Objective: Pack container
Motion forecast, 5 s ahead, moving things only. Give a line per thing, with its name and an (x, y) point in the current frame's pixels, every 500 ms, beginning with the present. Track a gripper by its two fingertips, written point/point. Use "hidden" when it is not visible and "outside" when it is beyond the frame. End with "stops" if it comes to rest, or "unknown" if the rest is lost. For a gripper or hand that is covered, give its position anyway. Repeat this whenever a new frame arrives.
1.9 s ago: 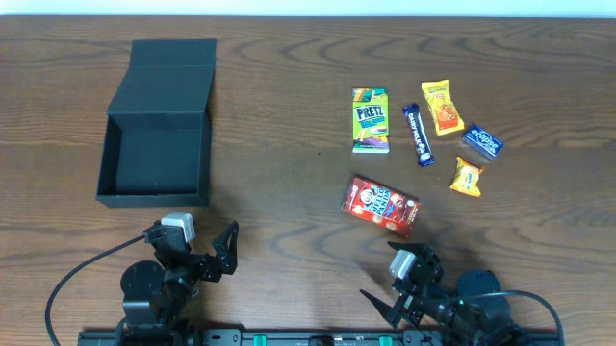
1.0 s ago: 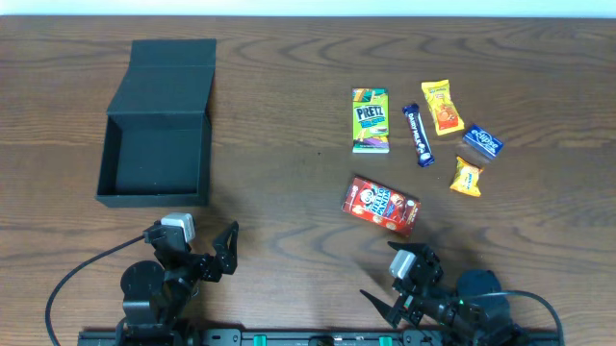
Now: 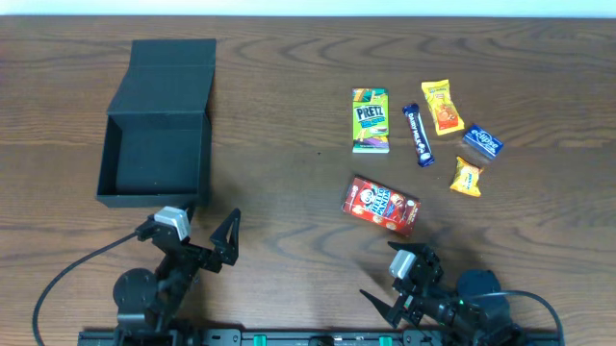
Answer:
black box with open lid: (158, 124) (158, 124) (158, 124) (168, 122) (193, 117) (227, 112) (278, 111) (305, 106) (293, 105) stops
left gripper: (238, 210)/(192, 202) (229, 175)/(186, 172) (225, 156)/(186, 156) (233, 157)/(201, 157) (248, 152)/(229, 152) (274, 149)/(265, 149) (324, 151)/(315, 150) (353, 149)/(340, 147) (350, 145)/(323, 141) (348, 133)/(300, 127) (262, 142)/(214, 136)

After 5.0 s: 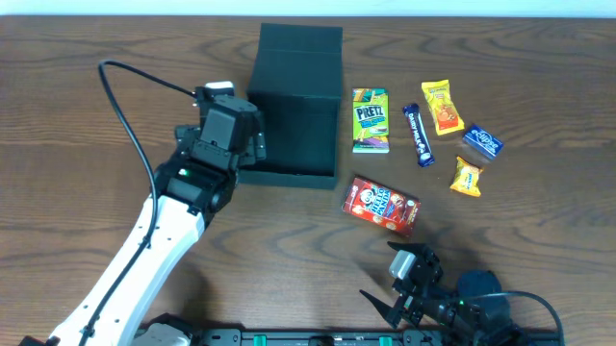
green Pretz box: (371, 120) (371, 120) (371, 120) (371, 120) (371, 120) (371, 120) (371, 120) (371, 120) (372, 121) (373, 108) (361, 87)
left gripper: (262, 142)/(214, 136) (262, 144)/(214, 138) (263, 151)/(216, 145) (267, 152)/(219, 148) (257, 142)/(209, 139) (229, 133)/(179, 135) (222, 130)/(167, 133) stops
right gripper: (360, 290)/(388, 243) (365, 283)/(397, 238) (360, 259)/(398, 216) (375, 234)/(393, 221) (372, 197)/(406, 190) (354, 136)/(404, 135) (355, 133)/(398, 132) (352, 135)/(393, 133) (353, 135)/(391, 133) (357, 121)/(391, 119) (345, 100)/(380, 97)

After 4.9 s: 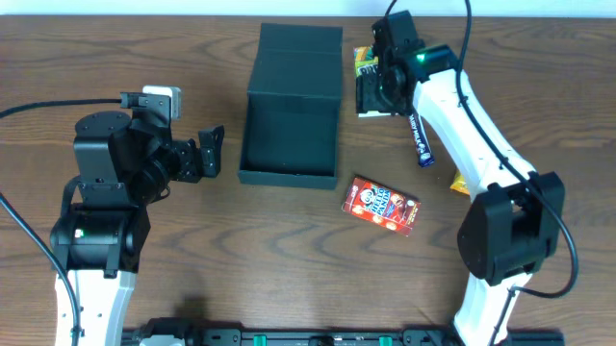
black box with open lid: (294, 107) (294, 107) (293, 107) (293, 107) (293, 107) (293, 107) (296, 108) (300, 110) (304, 111) (310, 112) (311, 111)
green Pretz box: (373, 82) (309, 110) (270, 127) hidden (269, 143) (269, 143) (273, 146) (277, 148) (281, 151) (287, 151) (288, 151)
left gripper: (219, 129)/(166, 133) (213, 136)/(156, 136) (210, 144)/(151, 141) (212, 152)/(152, 146) stops
right gripper: (358, 94)/(393, 91) (293, 124)/(327, 121) (248, 145)/(286, 144) (236, 152)/(281, 154) (252, 137)/(299, 139) (309, 126)/(354, 131) (317, 136)/(360, 138) (325, 145)/(366, 145) (333, 155)/(372, 153) (337, 156)/(377, 154) (332, 155)/(377, 154)

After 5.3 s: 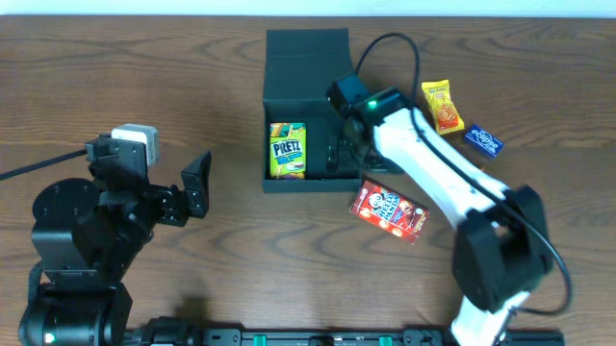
red Hello Panda box: (389, 210) (389, 210) (389, 210) (389, 210) (389, 210) (389, 205) (375, 182) (337, 135) (317, 132) (317, 132) (315, 140)
right gripper: (329, 154)/(377, 154) (342, 181)/(378, 164) (353, 208)/(379, 175) (362, 224)/(386, 189) (371, 223)/(393, 192) (373, 213)/(395, 188) (361, 194)/(387, 170) (328, 157)/(364, 142) (303, 143)/(338, 138) (301, 137)/(336, 135) (297, 131)/(341, 129)

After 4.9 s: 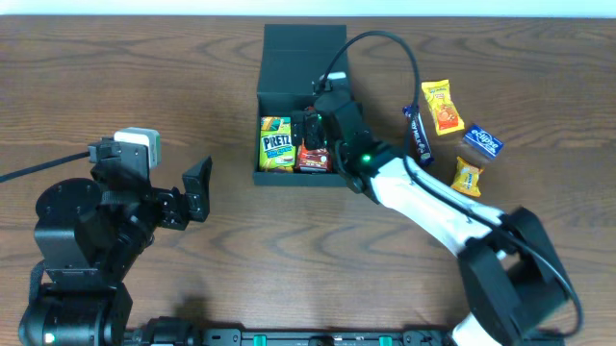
green Pretz box: (277, 145) (277, 145) (281, 147) (287, 149) stops
red Hello Panda box: (315, 140) (315, 140) (319, 141) (325, 142) stops
right gripper: (294, 129)/(338, 128) (322, 142)/(364, 139) (335, 150)/(373, 147) (344, 158)/(378, 155) (344, 161)/(381, 159) (351, 141)/(395, 139) (376, 128)/(421, 126) (402, 131)/(442, 129) (393, 137)/(431, 132) (395, 139)/(425, 135) (399, 140)/(419, 137)

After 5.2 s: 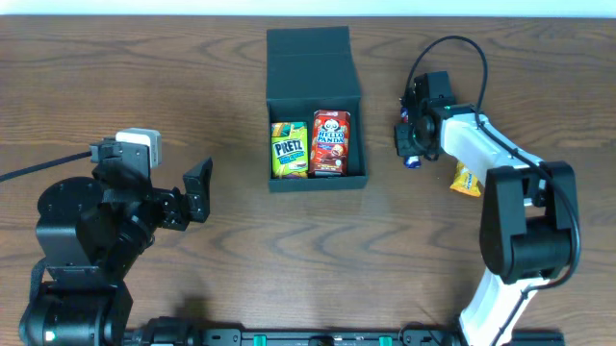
blue Dairy Milk bar: (409, 135) (379, 116) (356, 120) (351, 140) (352, 147) stops
long yellow-orange snack packet: hidden hidden (443, 107) (443, 107) hidden hidden (443, 107) (443, 107) (442, 106) (443, 103) (429, 83)
right gripper: (400, 140)/(417, 138) (373, 130)/(389, 128) (351, 133)/(367, 131) (344, 137)/(362, 136) (356, 128)/(386, 126) (376, 111)/(423, 110) (420, 98)/(463, 98) (415, 100)/(453, 100) (423, 108)/(453, 107) (426, 104)/(451, 105) (417, 88)/(442, 90)

